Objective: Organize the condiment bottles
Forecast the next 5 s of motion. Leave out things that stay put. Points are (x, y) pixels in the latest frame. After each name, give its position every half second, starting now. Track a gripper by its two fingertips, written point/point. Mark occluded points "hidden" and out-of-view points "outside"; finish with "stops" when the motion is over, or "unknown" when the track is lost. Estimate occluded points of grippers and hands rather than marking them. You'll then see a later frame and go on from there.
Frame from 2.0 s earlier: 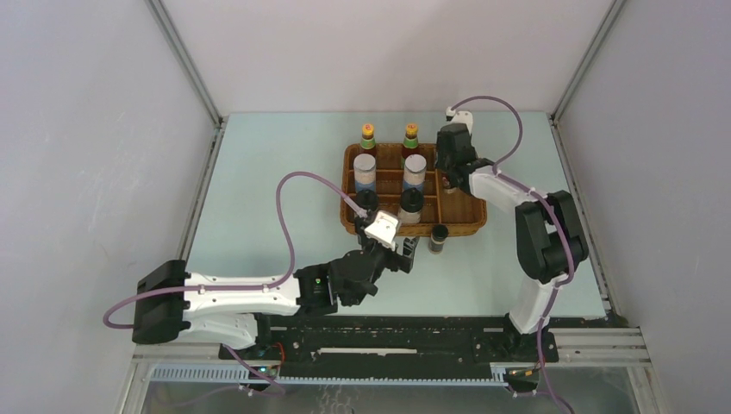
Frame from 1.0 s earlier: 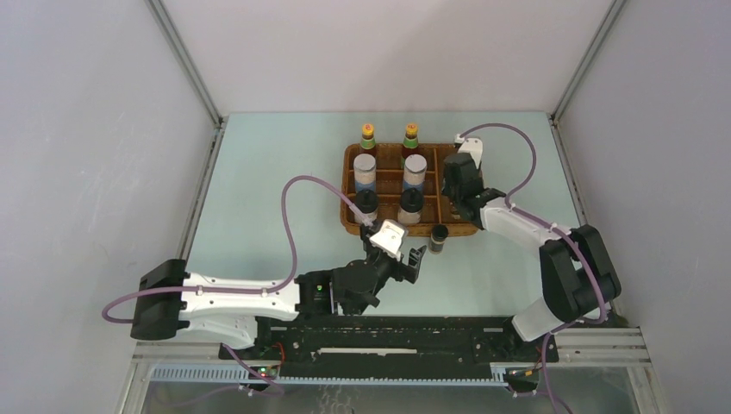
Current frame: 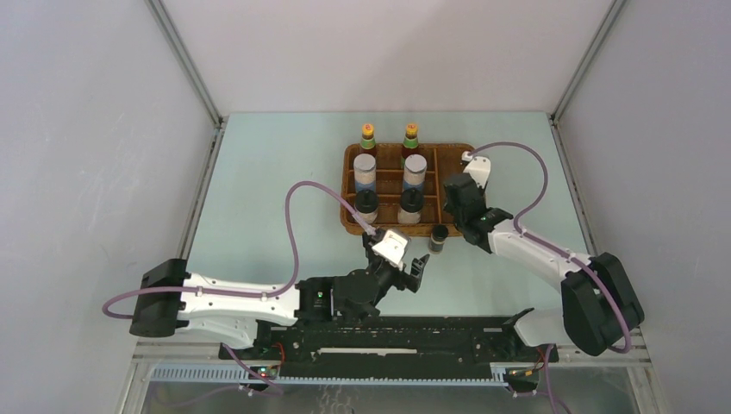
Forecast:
small black-capped spice jar: (437, 238) (437, 238) (437, 238) (434, 244) (429, 251) (424, 258) stops
robot's left gripper: (398, 236)/(428, 254) (400, 238)/(430, 257) (401, 242)/(430, 261) (402, 243)/(432, 263) (402, 244)/(431, 264) (402, 245)/(431, 265) (402, 246)/(431, 265) (387, 234)/(419, 251) (388, 251)/(415, 268) (403, 276)/(425, 296) (401, 271)/(422, 288)
robot's right gripper: (453, 196)/(466, 198) (453, 202)/(466, 205) (454, 203)/(467, 207) (452, 207)/(465, 212) (452, 206)/(465, 213) (452, 218)/(471, 227) (455, 223)/(475, 231) (452, 220)/(474, 224) (452, 237)/(475, 237) (474, 212)/(498, 217) (475, 208)/(498, 213)

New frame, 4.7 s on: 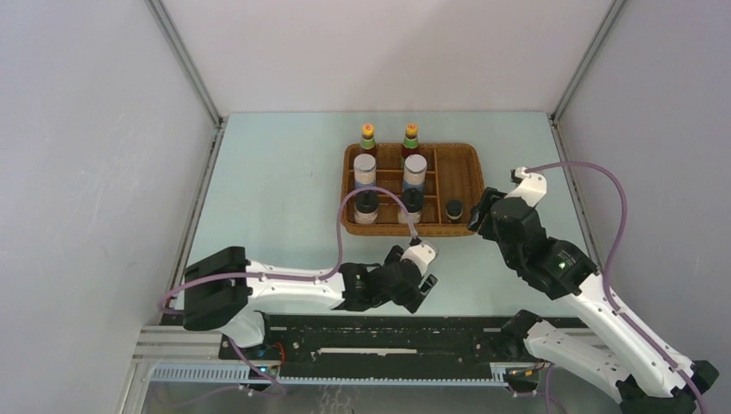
small black-capped spice jar: hidden (425, 258) (425, 258) (425, 257) (423, 254) (423, 245) (422, 235) (411, 216) (405, 218) (403, 223) (403, 223)
robot's left gripper: (402, 274)/(423, 293) (399, 267)/(420, 283) (400, 269)/(417, 282) (405, 273)/(415, 282) (399, 268)/(410, 277) (402, 252)/(413, 262) (400, 242)/(411, 254) (386, 211)/(398, 223) (382, 219)/(392, 231) stops
robot's right gripper: (474, 209)/(497, 214) (474, 207)/(498, 211) (473, 203)/(496, 208) (472, 202)/(495, 207) (473, 202)/(496, 207) (474, 222)/(495, 223) (465, 235)/(485, 231) (434, 243)/(453, 230) (415, 237)/(430, 223) (403, 235)/(416, 220) (391, 251)/(403, 235)

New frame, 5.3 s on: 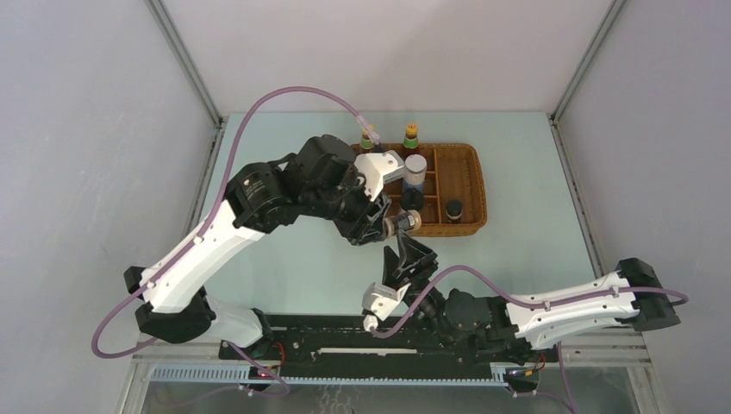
small black-capped spice jar: (403, 223) (396, 231) (397, 230) (399, 226) (401, 224) (403, 222) (404, 218) (405, 211) (406, 203) (410, 198) (427, 184)
robot's left gripper: (376, 224)/(385, 237) (378, 229)/(386, 242) (382, 229)/(390, 242) (382, 225)/(390, 239) (382, 222)/(391, 235) (388, 216)/(397, 229) (392, 211)/(401, 223) (396, 202)/(406, 215) (400, 196)/(410, 209) (391, 189)/(409, 209) (382, 189)/(401, 207)
robot's right gripper: (386, 246)/(397, 230) (382, 239)/(393, 222) (380, 233)/(390, 217) (381, 228)/(389, 215) (381, 226)/(390, 212) (384, 222)/(395, 208) (388, 219)/(400, 205) (392, 214)/(405, 200) (395, 209)/(410, 196) (409, 201)/(424, 189) (423, 182)/(440, 173)

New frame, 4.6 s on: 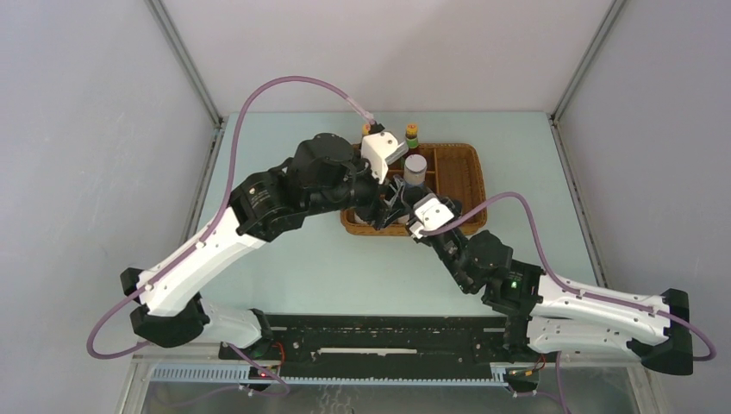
small black-capped spice jar: (411, 197) (433, 179) (455, 162) (454, 159) (455, 145) (454, 149) (453, 152) (451, 154) (449, 157) stops
robot's left gripper: (390, 188)/(408, 209) (376, 187)/(396, 203) (369, 185)/(391, 197) (377, 187)/(398, 197) (384, 181)/(405, 192) (385, 181)/(405, 192) (383, 180)/(404, 191) (386, 181)/(406, 193) stops
robot's right gripper: (411, 200)/(426, 188) (430, 169)/(448, 163) (450, 146)/(465, 146) (449, 143)/(462, 144) (451, 129)/(464, 130) (451, 134)/(464, 136) stops

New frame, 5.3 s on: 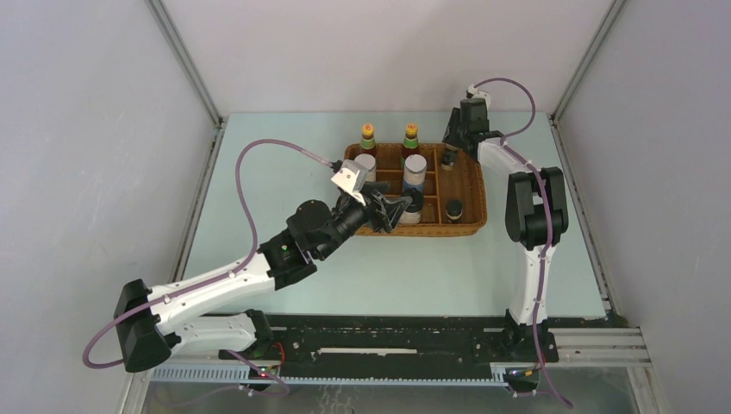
robot's left gripper: (390, 185)/(410, 197) (392, 186)/(411, 198) (391, 185)/(410, 197) (390, 184)/(408, 196) (387, 185)/(406, 197) (391, 190)/(410, 202) (414, 202)/(430, 214) (423, 196)/(438, 208) stops

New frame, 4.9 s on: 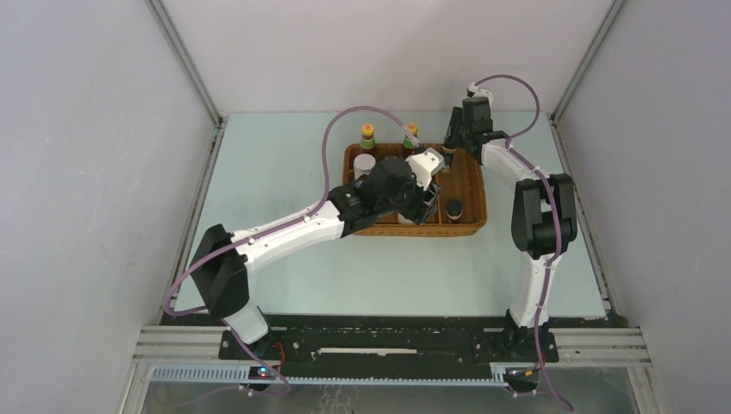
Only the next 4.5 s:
robot's right gripper: (451, 135)/(467, 138) (450, 136)/(466, 139) (448, 143)/(463, 146) (447, 147)/(462, 150) (447, 143)/(463, 145) (439, 138)/(459, 141) (437, 147)/(456, 149) (441, 148)/(453, 149) (445, 147)/(457, 148) (454, 144)/(465, 146)

